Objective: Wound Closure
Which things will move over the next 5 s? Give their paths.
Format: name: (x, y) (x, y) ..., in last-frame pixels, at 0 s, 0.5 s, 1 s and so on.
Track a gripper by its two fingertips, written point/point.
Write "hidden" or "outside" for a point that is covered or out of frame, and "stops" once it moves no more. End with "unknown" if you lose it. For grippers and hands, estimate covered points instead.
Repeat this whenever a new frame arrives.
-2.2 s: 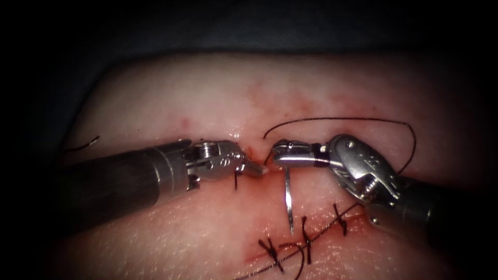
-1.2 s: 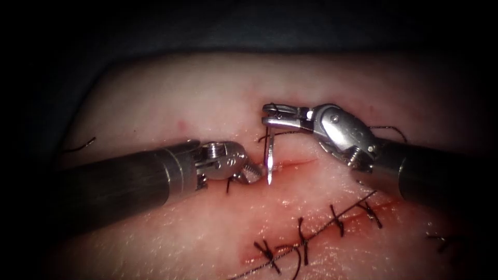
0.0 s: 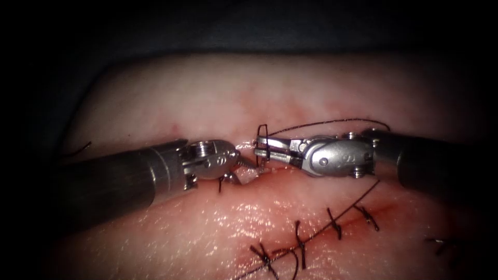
curved suture needle: (261, 157) (260, 158) (261, 155) (261, 153) (260, 153) (259, 152) (258, 158) (258, 165) (257, 171) (257, 179) (256, 187)
left gripper: (259, 167)/(241, 185) (247, 155)/(246, 178) (263, 204)/(262, 222) (267, 216)/(266, 230) (265, 217)/(265, 231) (263, 219)/(263, 231) (262, 223)/(262, 234) (261, 229)/(260, 238) (260, 234)/(259, 243) (258, 234)/(256, 242) (255, 233)/(254, 241)
right gripper: (256, 141)/(254, 152) (256, 140)/(254, 152) (252, 135)/(250, 148) (250, 132)/(250, 144) (249, 128)/(248, 139) (247, 124)/(247, 135) (245, 130)/(245, 140) (243, 138)/(243, 148) (242, 146)/(242, 156) (242, 158)/(243, 167) (243, 170)/(246, 180)

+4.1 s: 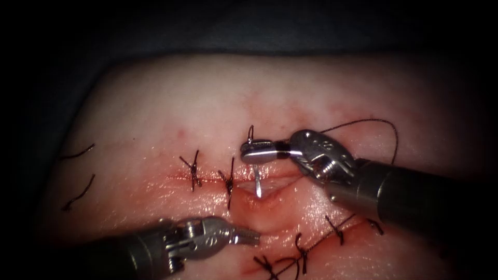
curved suture needle: (257, 173) (257, 180) (256, 188) (256, 196) (261, 173) (263, 168) (267, 174) (268, 180) (274, 184) (232, 173) (190, 162)
black suture thread: (335, 179) (335, 179) (335, 179) (335, 179) (331, 178) (331, 177) (331, 179) (331, 180) (330, 185) (321, 183) (311, 180)
left gripper: (260, 235)/(258, 243) (257, 234)/(256, 242) (254, 233)/(253, 240) (251, 233)/(251, 239) (253, 197)/(252, 232) (272, 176)/(272, 217) (284, 182)/(286, 199) (286, 186)/(289, 195) (287, 193)/(288, 201) (238, 191)/(238, 205) (189, 190)/(188, 209)
right gripper: (241, 148)/(241, 157) (242, 160)/(244, 170) (243, 173)/(246, 183) (244, 185)/(249, 196) (273, 135)/(279, 141) (283, 128)/(291, 134) (283, 130)/(290, 137) (281, 131)/(287, 139) (276, 133)/(282, 141) (287, 126)/(291, 143) (297, 119)/(301, 145)

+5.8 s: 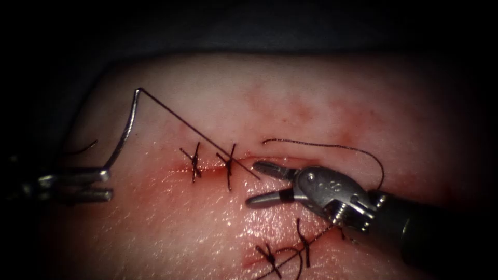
curved suture needle: (125, 138) (134, 163) (155, 183) (167, 209) (133, 190) (100, 171) (115, 160) (120, 158) (84, 151) stops
black suture thread: (280, 171) (281, 178) (277, 189) (262, 212) (249, 202) (236, 193) (236, 198) (207, 210) (179, 210) (180, 209) (183, 212)
left gripper: (109, 174)/(112, 194) (129, 198)/(132, 216) (152, 216)/(154, 233) (167, 240)/(168, 255) (132, 220)/(135, 235) (98, 201)/(102, 216) (119, 186)/(122, 201) (126, 181)/(129, 195) (90, 169)/(94, 183) (92, 167)/(96, 181) (94, 170)/(99, 185)
right gripper: (253, 166)/(246, 203) (257, 172)/(250, 202) (256, 209)/(255, 213) (237, 270)/(236, 272) (246, 231)/(245, 234) (255, 191)/(255, 197) (257, 222)/(257, 227) (238, 269)/(240, 278) (263, 213)/(271, 259) (263, 177)/(265, 211) (258, 205)/(258, 211)

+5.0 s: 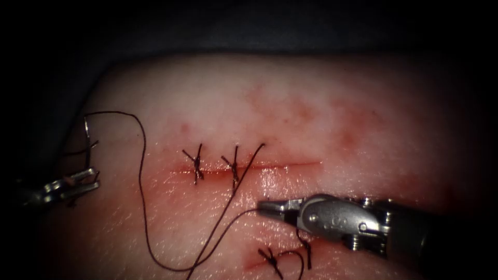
curved suture needle: (87, 152) (95, 146) (100, 132) (106, 125) (108, 128) (106, 129) (113, 132) (114, 132) (115, 132) (117, 132) (121, 132)
black suture thread: (183, 212) (187, 208) (188, 204) (190, 203) (190, 204) (190, 204) (193, 202) (194, 202) (195, 203) (194, 200) (192, 189)
left gripper: (94, 170)/(99, 185) (102, 164)/(107, 178) (108, 148)/(113, 162) (114, 138)/(118, 152) (117, 140)/(121, 154) (116, 140)/(120, 154) (123, 144)/(126, 157) (125, 145)/(128, 158) (126, 145)/(129, 158) (129, 144)/(132, 158) (133, 144)/(136, 157)
right gripper: (258, 205)/(258, 211) (250, 262)/(252, 276) (269, 218)/(276, 263) (273, 177)/(280, 212) (259, 213)/(260, 218) (261, 272)/(264, 278) (263, 230)/(275, 266) (264, 182)/(273, 216) (264, 203)/(268, 219) (276, 231)/(280, 243) (278, 220)/(289, 245)

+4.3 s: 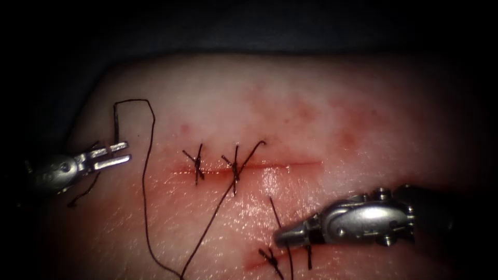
curved suture needle: (116, 132) (120, 132) (124, 132) (125, 131) (126, 132) (127, 133) (128, 133) (131, 135) stops
black suture thread: (195, 204) (193, 193) (191, 183) (191, 179) (192, 180) (192, 183) stops
left gripper: (128, 145)/(131, 158) (131, 144)/(135, 157) (135, 143)/(138, 157) (138, 143)/(141, 156) (138, 144)/(141, 157) (139, 145)/(142, 158) (141, 146)/(144, 160) (143, 147)/(146, 161) stops
right gripper: (275, 236)/(277, 242) (277, 225)/(285, 244) (280, 214)/(294, 246) (262, 182)/(276, 220) (265, 205)/(271, 220) (264, 214)/(272, 237) (272, 190)/(282, 229) (277, 126)/(270, 163) (262, 110)/(250, 137) (258, 98)/(251, 115) (254, 86)/(253, 93)

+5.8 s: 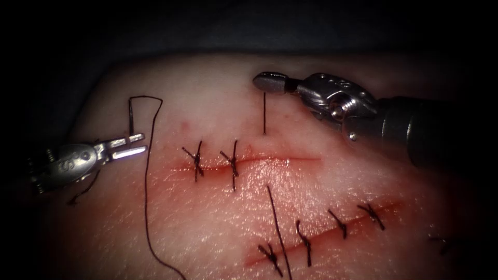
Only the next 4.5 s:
curved suture needle: (131, 126) (117, 158) (114, 164) stops
left gripper: (144, 136)/(146, 149) (124, 111)/(149, 168) (55, 157)/(87, 233) (121, 182)/(140, 253) (221, 202)/(222, 261) (275, 215)/(268, 262) (298, 222)/(289, 257) (307, 248)/(292, 278) (306, 279)/(296, 279) (300, 255)/(298, 263)
right gripper: (254, 77)/(253, 82) (273, 59)/(260, 86) (295, 66)/(285, 94) (315, 84)/(307, 114) (335, 104)/(329, 138) (341, 114)/(335, 148) (337, 116)/(331, 149) (335, 116)/(329, 149) (331, 117)/(325, 150) (317, 144)/(316, 183)

